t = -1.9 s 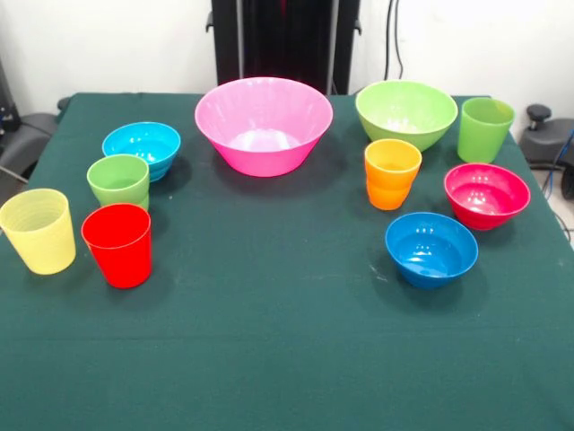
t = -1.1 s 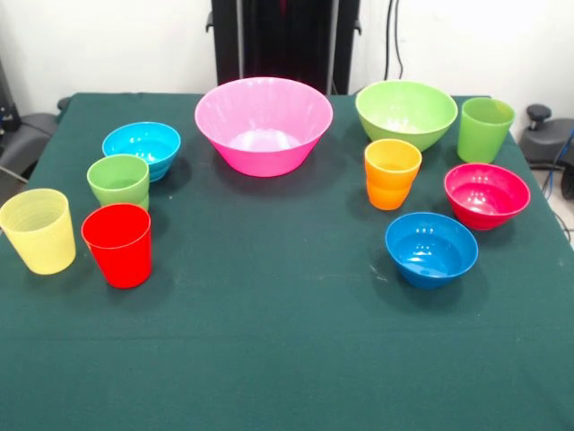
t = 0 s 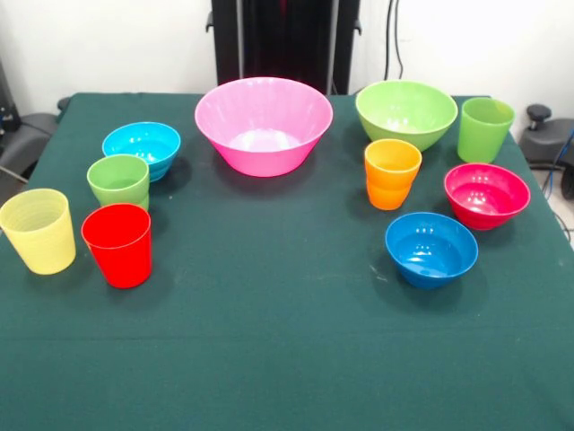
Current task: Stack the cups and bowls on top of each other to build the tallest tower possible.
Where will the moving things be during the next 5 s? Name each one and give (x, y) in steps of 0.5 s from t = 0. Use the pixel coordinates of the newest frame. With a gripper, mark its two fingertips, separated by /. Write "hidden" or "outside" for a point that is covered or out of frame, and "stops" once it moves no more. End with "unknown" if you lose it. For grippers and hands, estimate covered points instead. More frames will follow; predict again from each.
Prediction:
robot gripper: outside outside outside outside (274, 10)/(312, 7) (270, 38)/(305, 34) (273, 49)/(307, 43) (274, 53)/(307, 46) (273, 54)/(306, 47) (272, 55)/(305, 48) (258, 55)/(293, 48)

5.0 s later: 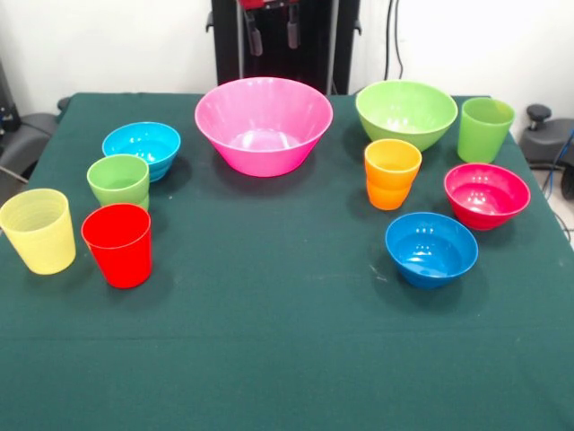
robot gripper: (258, 55)/(293, 48) (257, 56)/(293, 48) (258, 57)/(294, 48) (250, 54)/(286, 45) (235, 50)/(271, 40) (193, 60)/(229, 51) (183, 70)/(220, 60) (187, 81)/(225, 67) (178, 87)/(219, 76) (146, 95)/(188, 84) (117, 111)/(159, 99)

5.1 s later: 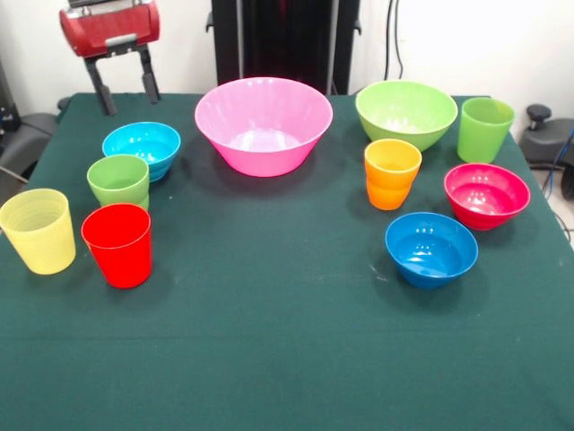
robot gripper: (111, 114)/(154, 102) (114, 134)/(156, 121) (121, 145)/(162, 132) (115, 145)/(156, 131) (119, 148)/(159, 133) (150, 164)/(187, 147) (159, 174)/(188, 157) (145, 150)/(177, 135) (162, 100)/(200, 85) (188, 69)/(227, 52) (192, 94)/(227, 82)

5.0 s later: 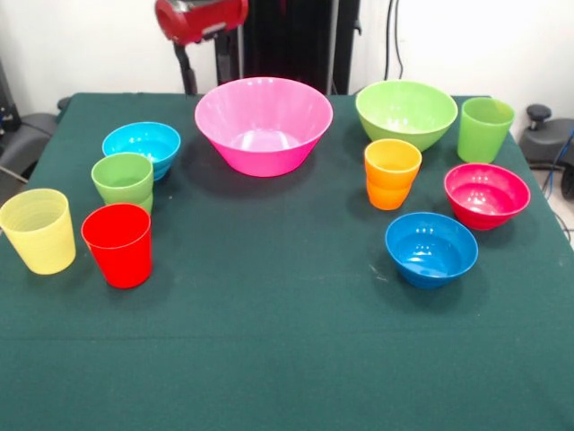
robot gripper: (192, 94)/(227, 82) (198, 109)/(226, 96) (164, 103)/(196, 94) (123, 118)/(161, 109) (109, 136)/(148, 127) (119, 142)/(158, 132) (121, 146)/(159, 136) (107, 149)/(146, 139) (91, 148)/(132, 140) (84, 148)/(125, 140) (92, 150)/(133, 141)

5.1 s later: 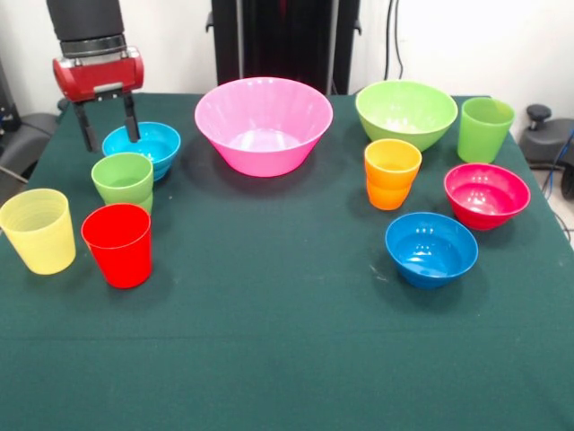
green ribbed cup: (124, 183) (124, 183) (124, 183) (124, 183) (124, 183) (124, 183) (126, 184) (132, 186) (149, 189) (162, 192) (157, 190)
robot gripper: (93, 150)/(135, 141) (103, 151)/(144, 141) (111, 154)/(151, 142) (125, 160)/(165, 146) (136, 166)/(174, 151) (141, 170)/(178, 155) (144, 175)/(180, 160) (150, 180)/(183, 168) (167, 188)/(194, 177) (171, 191)/(196, 179) (161, 186)/(188, 176)

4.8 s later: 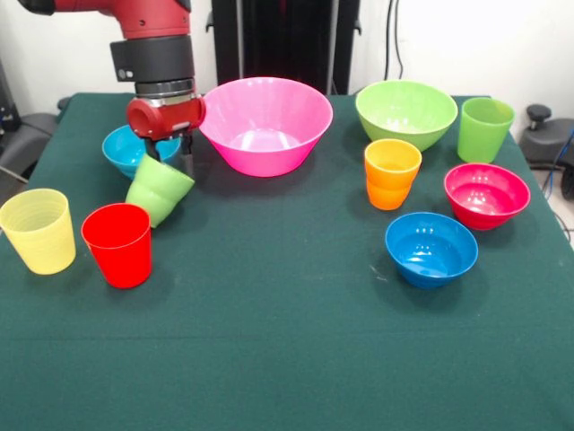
robot gripper: (162, 187)/(189, 177) (158, 185)/(187, 175) (158, 185)/(188, 175) (159, 185)/(190, 176) (173, 184)/(183, 180) (174, 183)/(179, 181) (169, 184)/(179, 181) (155, 184)/(183, 174) (157, 186)/(188, 175) (163, 194)/(195, 183) (162, 204)/(192, 194)

